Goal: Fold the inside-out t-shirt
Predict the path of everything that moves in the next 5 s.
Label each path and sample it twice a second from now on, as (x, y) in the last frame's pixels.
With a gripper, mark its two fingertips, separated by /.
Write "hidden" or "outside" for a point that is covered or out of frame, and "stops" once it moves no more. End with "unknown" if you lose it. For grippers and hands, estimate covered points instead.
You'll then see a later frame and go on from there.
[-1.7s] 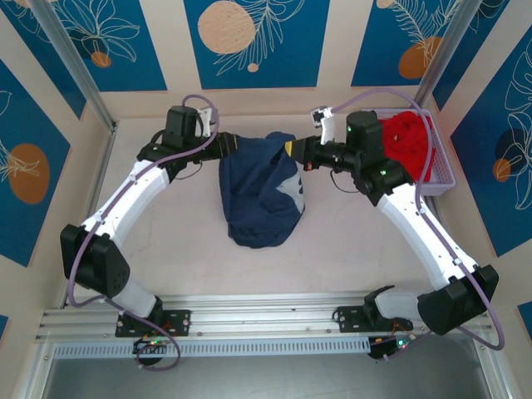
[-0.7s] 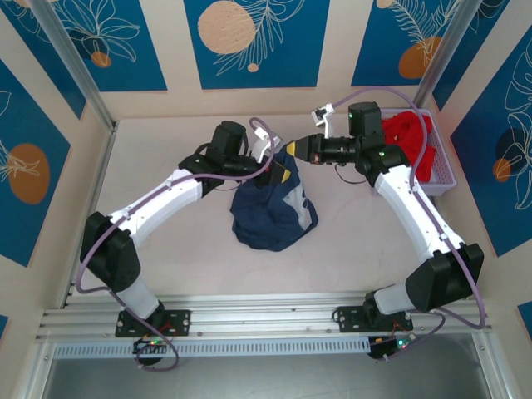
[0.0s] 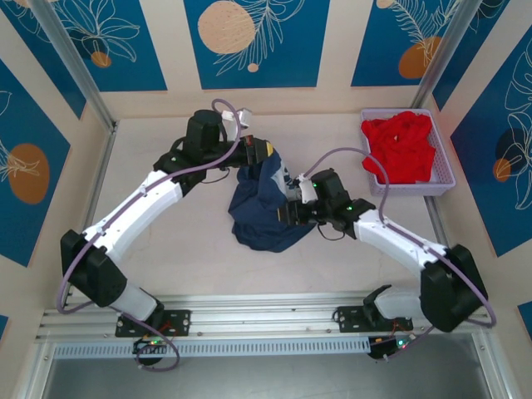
navy blue t-shirt: (269, 206) (275, 160) (269, 178) (265, 198) (265, 202) (267, 201) (269, 200) (271, 201) (275, 202) (277, 202) (279, 203)
robot's left gripper: (271, 149)/(271, 149) (230, 99)/(230, 99) (221, 111)/(221, 111) (235, 161)/(235, 161) (234, 155)/(235, 155) (229, 157)/(244, 154) (251, 183)/(261, 182) (241, 155)/(241, 155) (240, 177)/(240, 177) (241, 178)/(241, 178) (221, 178)/(223, 178)
robot's right gripper: (280, 212)/(290, 210) (325, 128)/(325, 128) (317, 133)/(317, 133) (289, 203)/(301, 199) (287, 198)/(287, 198) (293, 185)/(293, 185) (294, 185)/(294, 185) (317, 175)/(318, 175) (297, 212)/(307, 207) (268, 200)/(280, 189) (275, 181)/(276, 181)

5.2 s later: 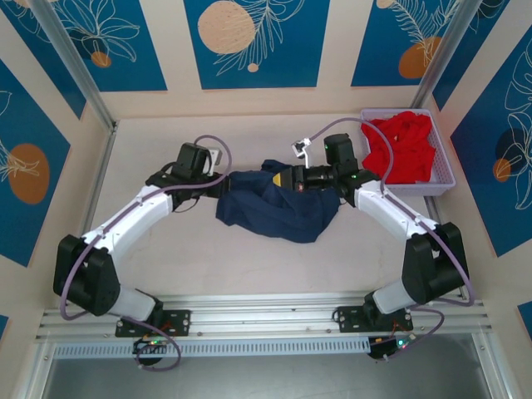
robot's left gripper: (214, 182)/(226, 184) (248, 193)/(260, 199) (258, 215)/(261, 216) (259, 200)/(268, 207) (269, 196)/(276, 201) (274, 198)/(275, 198) (280, 196)/(280, 196) (269, 174)/(269, 174) (265, 177)/(265, 177) (264, 178)/(264, 178) (261, 173)/(261, 173)
robot's right gripper: (275, 179)/(275, 179) (277, 174)/(277, 174) (291, 159)/(291, 159) (292, 159)/(292, 159) (291, 160)/(291, 160) (291, 160)/(291, 160) (295, 161)/(295, 161) (293, 180)/(303, 178) (273, 198)/(279, 193) (270, 193)/(270, 193) (277, 179)/(277, 179)

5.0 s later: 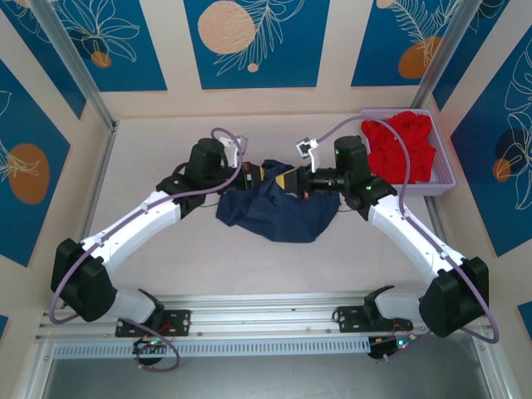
robot's left gripper: (261, 172)/(261, 172) (255, 172)/(262, 173) (262, 191)/(267, 193) (263, 203)/(270, 206) (263, 177)/(275, 185) (286, 181)/(286, 181) (280, 181)/(280, 181) (280, 180)/(280, 180) (266, 181)/(266, 181) (249, 186)/(260, 190) (277, 188)/(283, 193)
robot's right gripper: (277, 179)/(277, 179) (279, 168)/(279, 168) (281, 160)/(281, 160) (290, 147)/(290, 147) (291, 155)/(291, 155) (297, 150)/(298, 151) (300, 183)/(311, 184) (294, 200)/(305, 197) (296, 178)/(296, 178) (290, 174)/(290, 174) (291, 174)/(291, 174)

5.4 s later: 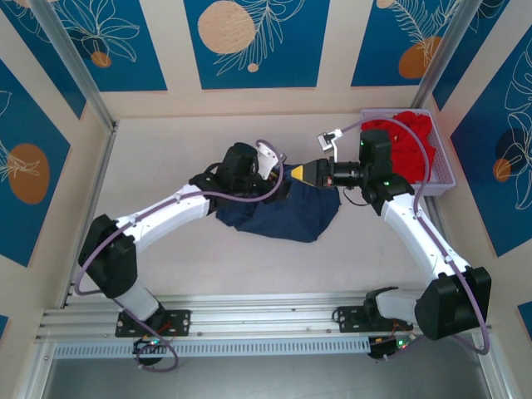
robot's left gripper: (280, 180)/(289, 186) (292, 183)/(292, 183) (283, 196)/(283, 196) (280, 189)/(280, 189) (280, 189)/(280, 189) (278, 188)/(278, 188) (271, 187)/(274, 188) (262, 185)/(272, 189) (275, 184)/(286, 187) (287, 185)/(287, 185) (280, 178)/(280, 178)
robot's right gripper: (293, 173)/(293, 173) (300, 170)/(300, 170) (306, 165)/(310, 167) (294, 183)/(298, 184) (286, 182)/(291, 182) (291, 181)/(291, 181) (296, 177)/(296, 177) (296, 176)/(296, 176) (295, 179)/(295, 179) (301, 180)/(302, 180) (308, 183)/(309, 183)

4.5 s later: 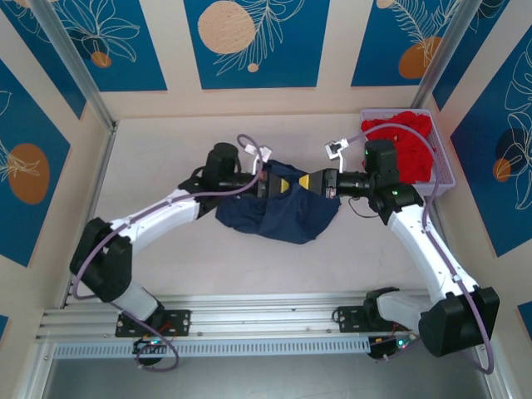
robot's left gripper: (287, 185)/(287, 185) (280, 178)/(280, 178) (279, 191)/(279, 191) (278, 190)/(278, 190) (278, 190)/(278, 190) (273, 187)/(275, 189) (243, 186)/(256, 194) (264, 194)/(272, 202) (264, 182)/(264, 182) (259, 181)/(259, 181) (259, 183)/(259, 183)
robot's right gripper: (301, 181)/(301, 181) (308, 183)/(308, 183) (309, 182)/(314, 183) (300, 189)/(307, 185) (288, 191)/(294, 187) (289, 189)/(289, 189) (270, 190)/(270, 190) (272, 184)/(272, 184) (293, 178)/(301, 178) (285, 212)/(297, 208) (282, 202)/(293, 196)

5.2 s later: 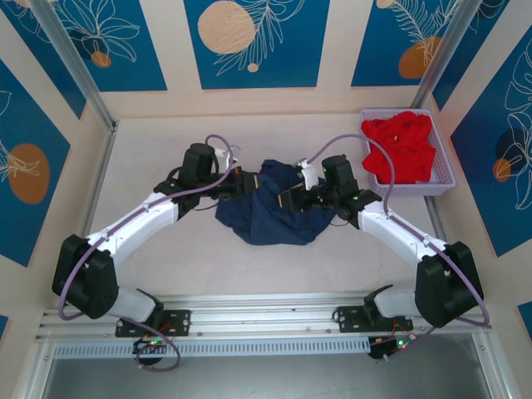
robot's left gripper: (259, 183)/(259, 183) (256, 191)/(256, 191) (236, 192)/(248, 195) (262, 184)/(273, 195) (271, 185)/(273, 187) (261, 183)/(261, 183) (259, 182)/(259, 182) stops
robot's right gripper: (279, 197)/(288, 192) (280, 182)/(280, 182) (275, 179)/(275, 179) (276, 177)/(276, 177) (277, 179)/(277, 179) (282, 207)/(291, 205) (263, 221)/(275, 217) (272, 212)/(275, 211) (277, 206)/(277, 206) (270, 213)/(273, 211) (273, 209)/(273, 209)

